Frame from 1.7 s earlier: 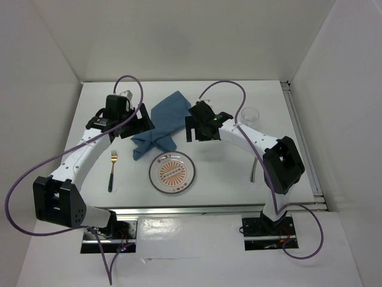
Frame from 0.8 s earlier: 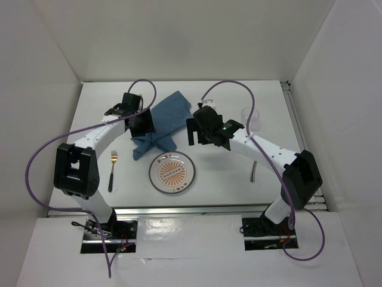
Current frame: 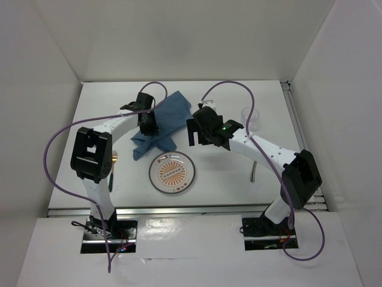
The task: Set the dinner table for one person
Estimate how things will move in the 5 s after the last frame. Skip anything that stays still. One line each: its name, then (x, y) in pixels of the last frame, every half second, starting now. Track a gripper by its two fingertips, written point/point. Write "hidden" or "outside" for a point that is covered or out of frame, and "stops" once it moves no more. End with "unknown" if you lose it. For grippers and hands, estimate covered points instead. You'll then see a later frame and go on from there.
blue cloth placemat: (164, 124) (178, 131) (190, 135) (194, 134) (194, 134) (194, 134) (195, 133) (190, 118) (186, 113) (186, 123) (186, 126)
robot's left gripper: (155, 134)/(157, 134) (181, 127)/(181, 127) (202, 118)/(217, 119) (136, 141)/(148, 137) (137, 167)/(147, 160) (144, 163)/(149, 159) (147, 160)/(147, 160) (145, 141)/(145, 141) (134, 106)/(136, 106) (130, 148)/(137, 144) (130, 161)/(139, 153)
robot's right gripper: (192, 140)/(212, 137) (200, 137)/(220, 135) (216, 139)/(237, 141) (202, 157)/(220, 158) (213, 150)/(228, 160) (220, 157)/(231, 171) (223, 159)/(231, 171) (224, 153)/(224, 153) (227, 112)/(227, 112) (226, 138)/(234, 146) (225, 145)/(234, 155)

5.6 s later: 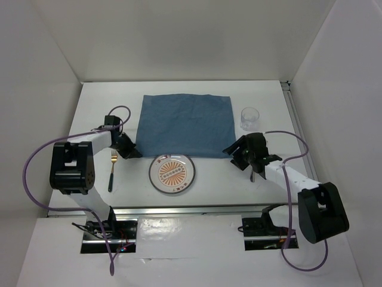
blue cloth placemat: (186, 126) (186, 124) (182, 107) (182, 110) (184, 101) (184, 86) (185, 103) (186, 114) stops
robot's left gripper: (140, 156)/(140, 156) (141, 148)/(141, 148) (131, 95)/(131, 95) (113, 74)/(113, 74) (124, 75)/(124, 75) (127, 65)/(127, 65) (127, 130)/(139, 121) (137, 114)/(137, 114) (135, 137)/(144, 132) (134, 148)/(145, 142) (139, 144)/(144, 141)
robot's right gripper: (224, 151)/(232, 160) (224, 150)/(226, 153) (232, 99)/(232, 99) (250, 77)/(250, 77) (237, 66)/(237, 66) (232, 52)/(232, 52) (224, 116)/(236, 123) (227, 105)/(227, 105) (226, 127)/(237, 133) (231, 136)/(239, 142) (230, 139)/(238, 145)

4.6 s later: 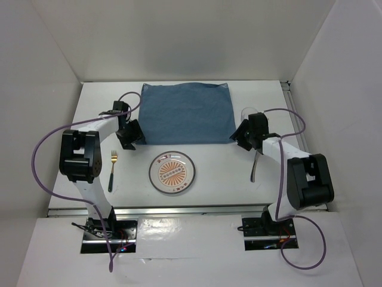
blue cloth placemat: (186, 114) (186, 114) (186, 104) (183, 103) (179, 102) (178, 72) (182, 105) (183, 112) stops
robot's left gripper: (134, 149)/(145, 143) (140, 143)/(143, 142) (140, 117)/(140, 117) (113, 74)/(113, 74) (110, 59)/(110, 59) (119, 62)/(119, 62) (122, 111)/(134, 101) (120, 115)/(129, 110) (129, 140)/(139, 134) (133, 143)/(139, 139) (136, 141)/(136, 141)
robot's right gripper: (231, 137)/(239, 143) (231, 139)/(237, 143) (232, 115)/(232, 115) (240, 74)/(240, 74) (246, 53)/(246, 53) (235, 48)/(235, 48) (225, 95)/(237, 101) (232, 109)/(236, 111) (226, 133)/(237, 139) (225, 135)/(237, 142) (230, 135)/(234, 137)

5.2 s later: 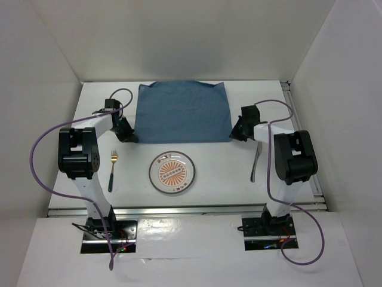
plate with orange sunburst: (172, 172) (172, 172) (172, 172) (172, 172) (172, 172) (172, 172) (167, 173) (172, 157) (180, 136) (185, 117) (185, 114)
robot's left gripper: (136, 140)/(136, 140) (134, 143)/(134, 143) (126, 145)/(136, 139) (119, 126)/(128, 121) (128, 145)/(138, 141) (128, 144)/(138, 140) (130, 142)/(140, 138) (128, 142)/(139, 137) (125, 138)/(135, 134) (123, 138)/(134, 133) (122, 137)/(132, 132)
robot's right gripper: (231, 136)/(231, 136) (233, 140)/(233, 140) (229, 137)/(240, 143) (222, 125)/(233, 129) (200, 165)/(214, 167) (187, 177)/(200, 178) (187, 178)/(191, 179) (192, 171)/(192, 172) (203, 128)/(204, 128) (202, 121)/(202, 122) (201, 120)/(201, 120)

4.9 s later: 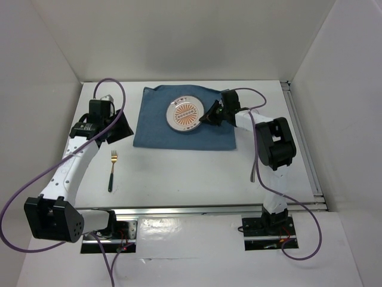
clear drinking glass: (250, 119) (250, 119) (250, 119) (250, 119) (250, 119) (248, 119) (241, 86) (224, 91) (221, 93) stops
robot's right gripper: (201, 120)/(201, 120) (198, 113)/(207, 120) (226, 87)/(239, 94) (254, 109)/(266, 117) (251, 118)/(261, 124) (256, 121)/(256, 121) (251, 88)/(251, 88) (229, 91)/(230, 91) (229, 91)/(230, 92) (219, 91)/(234, 94) (228, 71)/(246, 76)

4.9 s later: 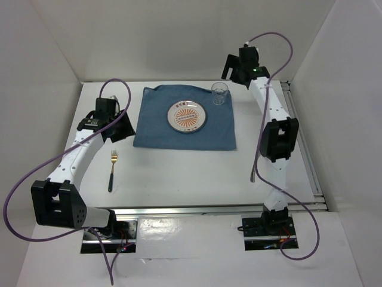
silver table knife: (256, 160) (256, 160) (256, 160) (256, 160) (251, 156) (235, 135) (225, 126) (222, 127) stops
robot's left gripper: (125, 137)/(134, 133) (125, 139)/(135, 135) (128, 139)/(137, 135) (128, 139)/(137, 135) (128, 139)/(137, 135) (128, 139)/(137, 135) (127, 139)/(137, 135) (126, 138)/(136, 135) (126, 138)/(135, 134) (125, 142)/(135, 138) (116, 160)/(123, 155)
robot's right gripper: (224, 76)/(241, 81) (248, 142)/(262, 149) (255, 158)/(263, 164) (249, 163)/(257, 167) (249, 162)/(251, 163) (237, 133)/(239, 134) (221, 130)/(222, 130) (221, 133)/(223, 133) (221, 132)/(222, 132) (215, 129)/(225, 130) (212, 120)/(230, 122)

